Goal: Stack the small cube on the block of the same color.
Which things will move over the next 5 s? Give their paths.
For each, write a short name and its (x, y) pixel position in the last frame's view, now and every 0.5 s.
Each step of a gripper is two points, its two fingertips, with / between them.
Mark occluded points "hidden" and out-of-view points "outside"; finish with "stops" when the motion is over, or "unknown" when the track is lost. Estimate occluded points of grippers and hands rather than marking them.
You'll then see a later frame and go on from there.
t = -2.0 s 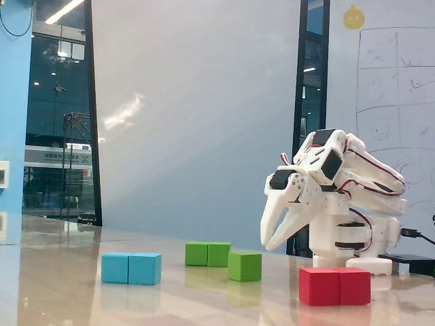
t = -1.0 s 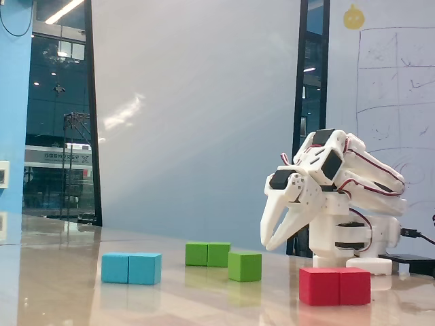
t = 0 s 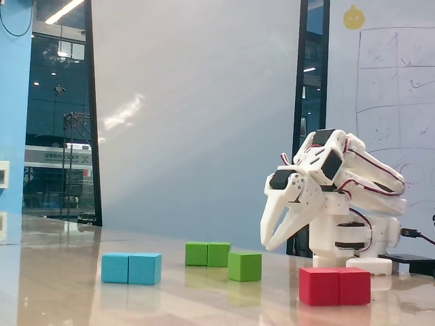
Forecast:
small green cube: (245, 266) (245, 266) (245, 266) (245, 266) (245, 266) (245, 266) (245, 266) (245, 266) (243, 265) (224, 249) (180, 212)
gripper: (268, 248)/(268, 248) (268, 248)/(268, 248) (268, 251)/(268, 251) (247, 227)/(247, 227) (251, 244)/(251, 244) (267, 247)/(244, 247) (268, 256)/(238, 259) (255, 265)/(223, 267) (253, 266)/(235, 266) (234, 252)/(215, 250) (182, 213)/(164, 204)

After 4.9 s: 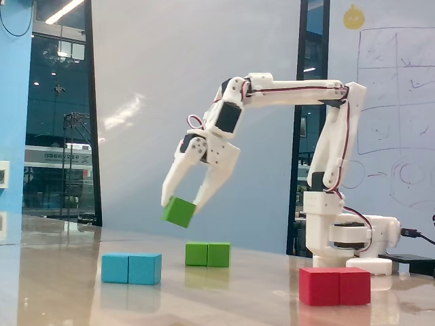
small green cube: (179, 212) (187, 211) (194, 217) (201, 226) (206, 230) (210, 232) (206, 232) stops
gripper: (186, 215)/(167, 207) (193, 213)/(175, 208) (198, 216)/(181, 211) (207, 225)/(189, 221) (215, 234)/(197, 231) (219, 237)/(183, 234) (217, 238)/(176, 235) (212, 238)/(174, 235) (230, 230)/(188, 216) (257, 250)/(219, 229) (261, 252)/(260, 251)

